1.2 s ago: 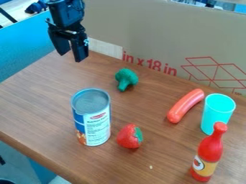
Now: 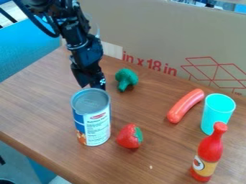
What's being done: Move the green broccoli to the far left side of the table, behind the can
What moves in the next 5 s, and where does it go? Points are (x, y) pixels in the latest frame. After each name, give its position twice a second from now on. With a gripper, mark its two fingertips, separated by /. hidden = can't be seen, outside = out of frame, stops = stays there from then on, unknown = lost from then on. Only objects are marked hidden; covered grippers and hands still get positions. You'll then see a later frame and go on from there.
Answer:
green toy broccoli: (126, 79) (126, 79) (126, 79) (127, 79) (129, 81) (130, 81) (113, 66) (78, 51) (49, 50) (49, 58) (48, 61)
black robot gripper: (85, 86)/(99, 94) (93, 85)/(108, 93) (102, 84)/(117, 93) (110, 84)/(124, 93) (115, 89)/(124, 93) (117, 91)/(124, 94) (101, 77)/(108, 80) (68, 63)/(76, 64) (41, 62)/(49, 63) (41, 69)/(49, 70) (38, 75)/(53, 75)

